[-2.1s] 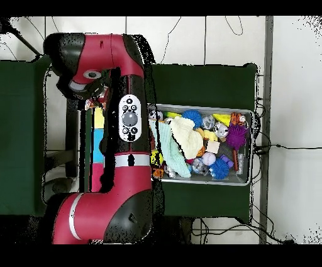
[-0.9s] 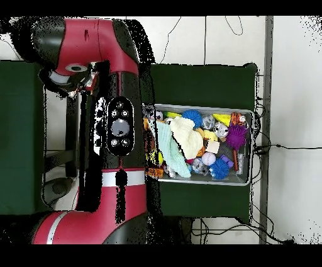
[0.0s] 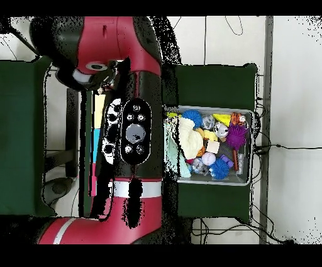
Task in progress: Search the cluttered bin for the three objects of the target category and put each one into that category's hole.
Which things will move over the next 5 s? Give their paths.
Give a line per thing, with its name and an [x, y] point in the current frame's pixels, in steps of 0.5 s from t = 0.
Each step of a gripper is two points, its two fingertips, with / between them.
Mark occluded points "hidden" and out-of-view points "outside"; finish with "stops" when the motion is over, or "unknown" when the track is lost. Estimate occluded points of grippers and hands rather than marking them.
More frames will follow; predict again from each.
gripper: [119, 88]/[119, 88] [149, 91]/[149, 91] [171, 96]/[171, 96] [165, 105]/[165, 105] [150, 108]/[150, 108] [152, 115]/[152, 115] [162, 123]/[162, 123] [158, 128]/[168, 130] [157, 129]/[166, 132] [153, 106]/[162, 109] [149, 102]/[159, 105]

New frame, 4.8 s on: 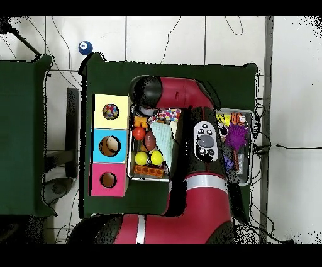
gripper: [150, 102]/[159, 104] [148, 106]/[158, 108] [151, 109]/[160, 111] [154, 113]/[164, 114] [155, 113]/[164, 114] [156, 116]/[163, 116] [158, 116]/[158, 116] [159, 117]/[159, 117] [158, 116]/[158, 116] [154, 112]/[154, 112] [146, 108]/[146, 108]

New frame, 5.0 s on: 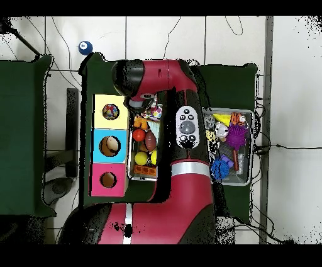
gripper: [150, 110]/[150, 110] [145, 105]/[145, 105] [137, 101]/[137, 101] [121, 99]/[121, 99] [105, 104]/[105, 104] [98, 115]/[98, 115] [90, 123]/[90, 123] [81, 120]/[81, 120] [79, 115]/[79, 115] [77, 108]/[77, 108] [75, 101]/[75, 101]

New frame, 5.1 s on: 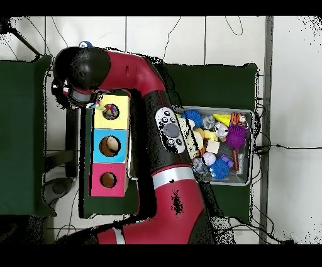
gripper: [80, 98]/[80, 98] [97, 103]/[97, 103] [105, 110]/[105, 110] [94, 114]/[94, 114] [84, 112]/[84, 112] [85, 95]/[85, 95] [94, 96]/[94, 96] [97, 98]/[97, 98] [98, 103]/[98, 103] [97, 104]/[97, 104] [93, 112]/[93, 112]

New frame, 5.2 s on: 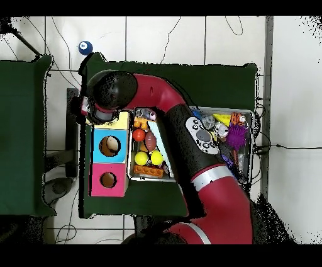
gripper: [89, 116]/[89, 116] [80, 112]/[80, 112] [77, 103]/[77, 103] [78, 103]/[78, 103] [80, 102]/[80, 102] [87, 99]/[87, 99] [95, 99]/[95, 99] [104, 101]/[104, 101] [119, 110]/[119, 110] [127, 113]/[127, 113] [129, 110]/[129, 110]

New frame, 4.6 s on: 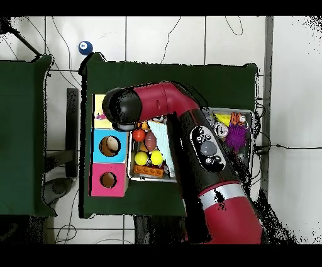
gripper: [128, 112]/[128, 112] [128, 109]/[128, 109] [120, 110]/[120, 110] [112, 113]/[112, 113] [111, 115]/[111, 115] [116, 107]/[116, 107] [118, 106]/[118, 106] [117, 109]/[117, 109] [117, 112]/[117, 112] stops

